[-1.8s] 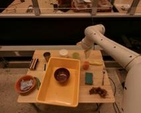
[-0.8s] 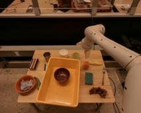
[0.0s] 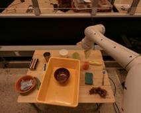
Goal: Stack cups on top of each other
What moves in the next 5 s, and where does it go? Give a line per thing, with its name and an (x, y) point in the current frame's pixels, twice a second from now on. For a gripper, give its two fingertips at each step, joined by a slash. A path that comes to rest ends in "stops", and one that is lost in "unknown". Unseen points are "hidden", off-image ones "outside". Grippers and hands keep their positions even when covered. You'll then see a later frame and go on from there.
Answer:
green plastic cup: (76, 56) (76, 56) (76, 56) (76, 56) (76, 56) (76, 56) (76, 56) (76, 56) (76, 56) (75, 55) (75, 46)
robot's right gripper: (85, 57)/(77, 46) (85, 57)/(77, 46) (85, 57)/(77, 46) (84, 56)/(74, 46) (82, 57)/(71, 49) (83, 60)/(73, 52) (82, 61)/(73, 53) (81, 62)/(73, 54) (79, 61)/(74, 57) (77, 57)/(76, 56) (77, 50)/(77, 49)

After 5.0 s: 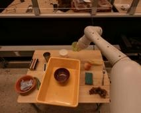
green plastic cup: (75, 46) (67, 44) (65, 45) (63, 46) (63, 47) (64, 52) (65, 55) (65, 55) (65, 55) (64, 54) (63, 53)
robot's right gripper: (77, 50)/(77, 49) (69, 47)/(68, 47) (65, 49)/(64, 48) (66, 50)/(64, 48) (69, 53)/(61, 46) (70, 54)/(60, 45) (70, 54)/(61, 45) (71, 55)/(61, 47) (71, 57)/(62, 50) (67, 55)/(65, 52) (66, 54)/(66, 53)

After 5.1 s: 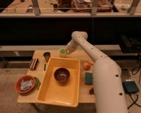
green plastic cup: (63, 53) (61, 46) (52, 44) (44, 43) (40, 45) (40, 47) (45, 47) (46, 48) (46, 49) (45, 49) (44, 50)
white paper cup: (63, 53) (61, 47) (52, 44) (45, 43) (40, 45) (41, 47) (45, 48) (46, 49) (46, 49) (45, 50) (45, 50)
robot's right gripper: (66, 53)/(66, 53) (64, 47)/(64, 47) (56, 43)/(55, 42) (50, 43)/(49, 43) (44, 45)/(43, 45) (45, 47)/(44, 47) (49, 47)/(48, 47) (50, 48)/(50, 48) (50, 49)/(49, 48) (49, 49)/(48, 48) (48, 49)/(48, 49)

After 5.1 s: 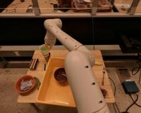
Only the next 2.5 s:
robot's right gripper: (48, 49)/(47, 49) (49, 49)/(48, 49) (49, 49)/(48, 49) (52, 51)/(47, 49) (55, 52)/(43, 47) (56, 52)/(43, 46)

